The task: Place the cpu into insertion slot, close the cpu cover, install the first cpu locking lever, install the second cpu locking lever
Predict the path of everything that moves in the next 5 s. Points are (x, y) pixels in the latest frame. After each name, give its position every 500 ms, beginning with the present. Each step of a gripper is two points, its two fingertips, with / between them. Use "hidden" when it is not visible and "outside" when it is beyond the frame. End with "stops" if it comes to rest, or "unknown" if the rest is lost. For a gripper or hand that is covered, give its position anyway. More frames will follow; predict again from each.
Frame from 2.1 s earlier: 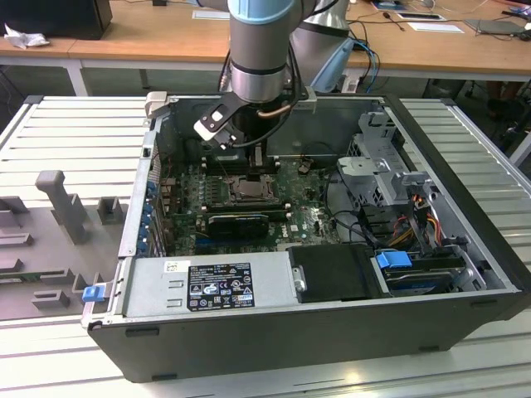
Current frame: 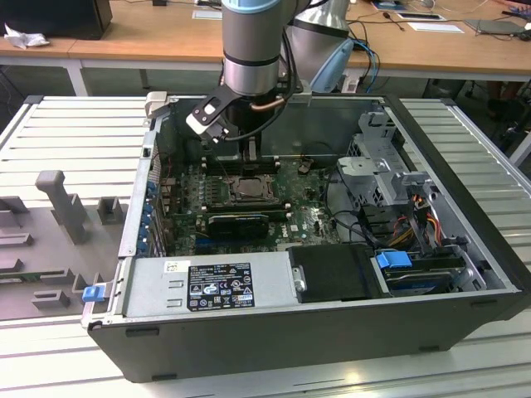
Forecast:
gripper: (248, 177)/(248, 177) (248, 173)/(248, 173) (249, 168)/(249, 168) (249, 161)/(249, 161) stops

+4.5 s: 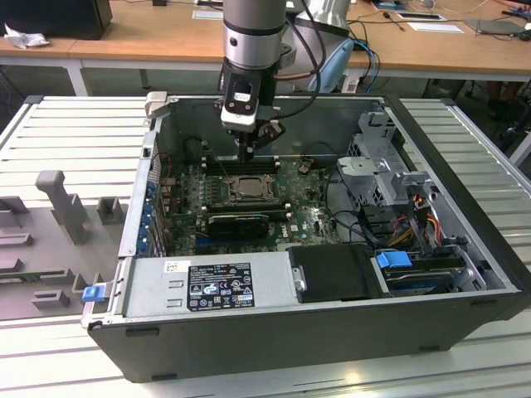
gripper: (246, 161)/(246, 161) (245, 162)/(245, 161) (245, 162)/(245, 162) (245, 162)/(244, 162) (245, 162)/(244, 162) (245, 162)/(244, 162) (245, 163)/(245, 163) (245, 163)/(245, 163) (242, 163)/(242, 163) (234, 164)/(233, 164) (224, 161)/(224, 161)

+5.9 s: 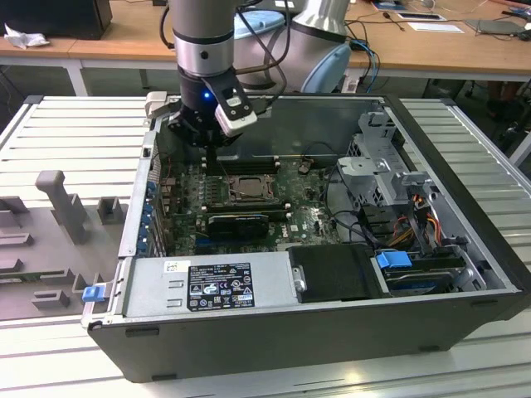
metal cpu locking lever: (222, 166) (222, 166) (222, 166) (222, 166) (222, 166) (222, 165) (223, 165) (226, 164) (230, 165) (235, 166) (239, 167)
gripper: (211, 164)/(211, 164) (208, 165)/(207, 165) (207, 164)/(206, 164) (206, 161)/(206, 161) (206, 157)/(206, 157) (207, 157)/(207, 157) (210, 157)/(210, 157) (218, 157)/(217, 157) (225, 157)/(224, 157) (232, 156)/(232, 156) (242, 156)/(241, 156)

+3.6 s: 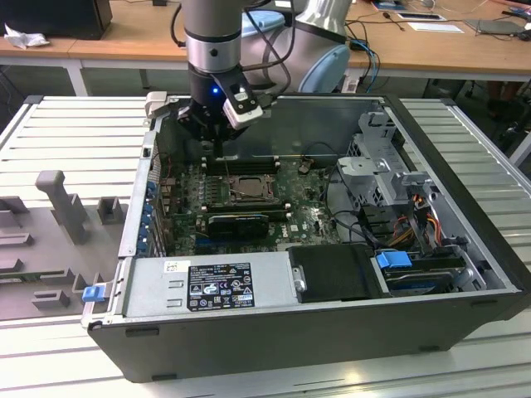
metal cpu locking lever: (227, 164) (231, 165) (236, 166) (240, 167) (245, 168) stops
gripper: (219, 157)/(219, 157) (226, 157)/(226, 157) (234, 156)/(234, 156) (242, 156)/(242, 156) (242, 156)/(242, 156) (245, 161)/(245, 161) (246, 163)/(246, 163) (248, 165)/(248, 165) stops

